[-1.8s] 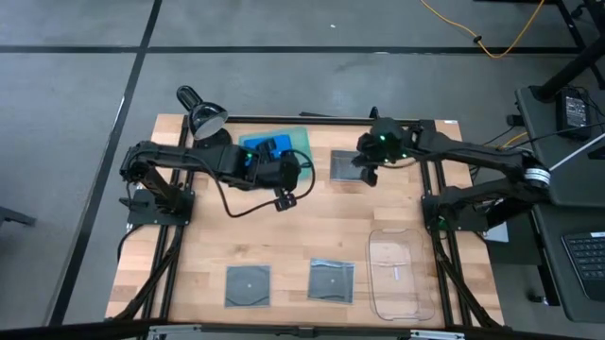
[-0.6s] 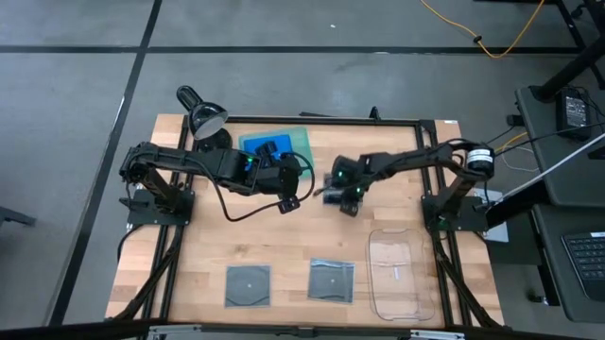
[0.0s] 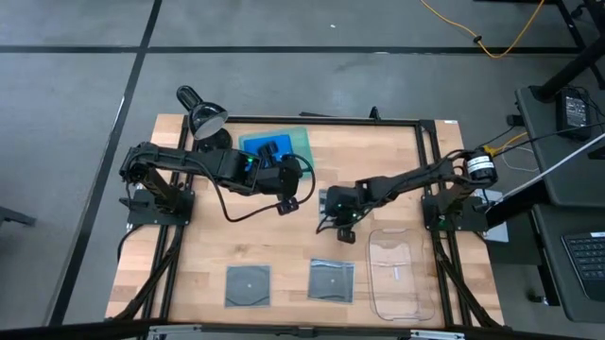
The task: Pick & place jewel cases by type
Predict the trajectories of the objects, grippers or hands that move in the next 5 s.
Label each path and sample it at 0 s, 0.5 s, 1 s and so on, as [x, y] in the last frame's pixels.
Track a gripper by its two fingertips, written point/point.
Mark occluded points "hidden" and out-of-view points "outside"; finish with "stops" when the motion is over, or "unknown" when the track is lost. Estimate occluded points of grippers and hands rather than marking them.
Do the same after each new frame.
dark gray jewel case: [339, 206] [339, 206] [339, 206] [334, 206] [329, 207] [324, 206] [320, 206] [319, 206] [319, 206] [320, 204] [321, 202]
robot's left gripper: [295, 176]/[295, 176] [291, 187]/[291, 187] [292, 199]/[292, 199] [299, 200]/[300, 200] [300, 203]/[305, 206] [291, 202]/[299, 206] [291, 201]/[300, 206] [295, 205]/[304, 209] [300, 205]/[309, 209] [302, 202]/[311, 206] [305, 199]/[313, 203]
robot's right gripper: [334, 227]/[334, 227] [351, 203]/[351, 202] [366, 201]/[366, 201] [366, 206]/[366, 206] [352, 212]/[352, 212] [349, 212]/[349, 212] [345, 209]/[345, 209] stops

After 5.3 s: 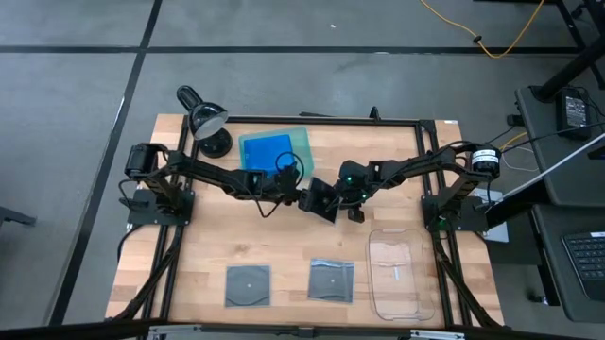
dark gray jewel case: [322, 200] [324, 199] [326, 199] [325, 199] [324, 199] [325, 198] [319, 192] [319, 189] [324, 186] stops
robot's left gripper: [308, 197]/[316, 200] [312, 195]/[319, 200] [314, 194]/[321, 199] [315, 195]/[321, 199] [315, 196]/[319, 200] [315, 195]/[317, 196] [312, 195]/[313, 195] [306, 174]/[307, 175] [309, 173]/[309, 175] [306, 187]/[307, 189] [292, 188]/[292, 189]
robot's right gripper: [343, 208]/[343, 208] [343, 208]/[342, 208] [342, 208]/[342, 208] [342, 208]/[342, 208] [342, 208]/[342, 208] [342, 208]/[342, 208] [347, 198]/[347, 198] [348, 183]/[348, 182] [355, 171]/[355, 170] stops

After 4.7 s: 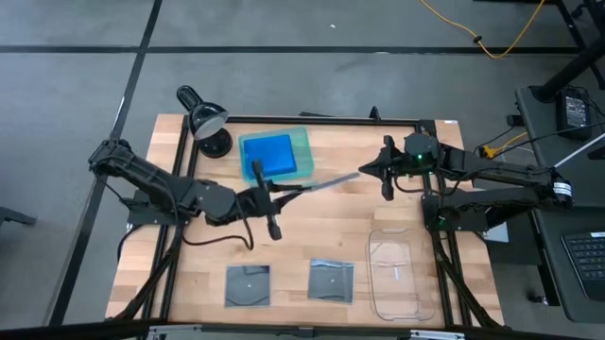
dark gray jewel case: [330, 183] [320, 181] [310, 180] [306, 179] [311, 180] [316, 178] [321, 179] [321, 179] [320, 180] [320, 180] [349, 202]
robot's left gripper: [302, 188]/[303, 190] [287, 189]/[287, 191] [286, 189]/[287, 191] [284, 185]/[285, 187] [289, 189]/[290, 191] [293, 186]/[294, 187] [298, 184]/[298, 186] [298, 185]/[299, 187] [299, 184]/[300, 187] [285, 178]/[289, 187] [270, 172]/[276, 185]
robot's right gripper: [359, 169]/[359, 169] [359, 169]/[359, 168] [359, 169]/[359, 168] [359, 170]/[359, 169] [354, 182]/[354, 181] [353, 181]/[351, 173] [341, 181]/[338, 172] [341, 178]/[339, 174] [341, 179]/[340, 176] [341, 178]/[340, 176] [351, 195]/[350, 193]

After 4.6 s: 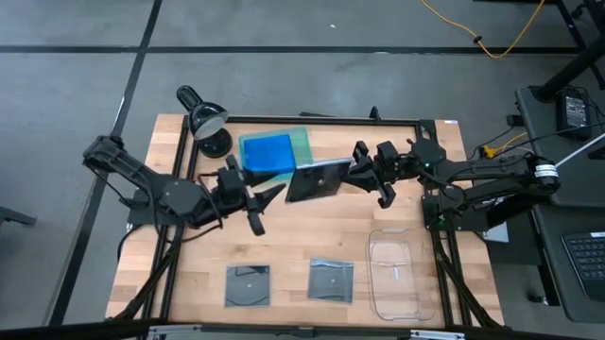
dark gray jewel case: [320, 180] [357, 208] [394, 235] [416, 262] [406, 270] [399, 274] [396, 275] [395, 275] stops
robot's left gripper: [280, 174]/[285, 185] [269, 173]/[275, 186] [269, 170]/[276, 182] [270, 164]/[277, 175] [270, 163]/[277, 174] [270, 163]/[277, 174] [270, 166]/[277, 177] [270, 166]/[277, 177] [271, 170]/[278, 181] [271, 173]/[277, 185] [286, 202]/[288, 206]
robot's right gripper: [341, 179]/[340, 176] [357, 199]/[356, 197] [404, 228]/[404, 226] [422, 248]/[422, 246] [407, 256]/[406, 254] [398, 260]/[397, 258] [395, 261]/[394, 259] [393, 260]/[391, 257] [394, 253]/[391, 247] [385, 247]/[382, 236] [350, 253]/[345, 248]

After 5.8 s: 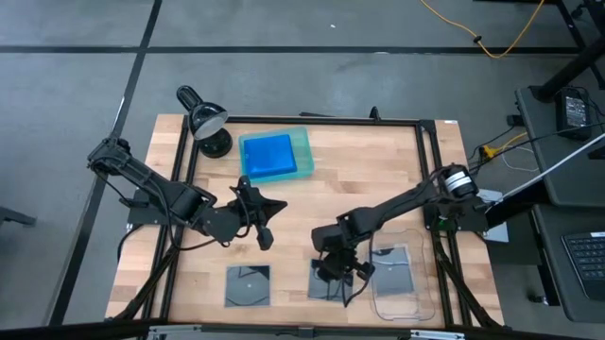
dark gray jewel case: [331, 280] [328, 268] [326, 255] [323, 243] [320, 220] [318, 206] stops
robot's left gripper: [287, 204]/[287, 204] [287, 202]/[287, 202] [288, 199]/[288, 199] [289, 192]/[289, 192] [291, 174]/[291, 174] [290, 162]/[290, 162] [273, 165]/[273, 165] [280, 185]/[280, 185] [285, 193]/[286, 194] [290, 199]/[295, 202] [291, 204]/[299, 208]
robot's right gripper: [339, 277]/[339, 277] [332, 266]/[332, 266] [325, 248]/[325, 248] [324, 224]/[323, 224] [320, 199]/[320, 199] [309, 187]/[309, 187] [324, 169]/[324, 169] [343, 184]/[343, 184] [347, 196]/[347, 195] [344, 205]/[344, 204] [337, 203]/[337, 203]

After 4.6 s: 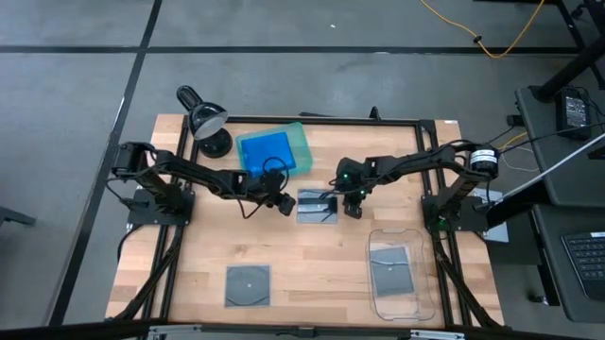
robot's left gripper: [290, 200]/[296, 204] [293, 206]/[301, 209] [293, 208]/[302, 210] [288, 210]/[297, 213] [284, 210]/[293, 213] [288, 209]/[297, 211] [294, 205]/[302, 207] [297, 197]/[304, 199] [303, 193]/[310, 196] [307, 198]/[313, 201] [307, 200]/[310, 201]

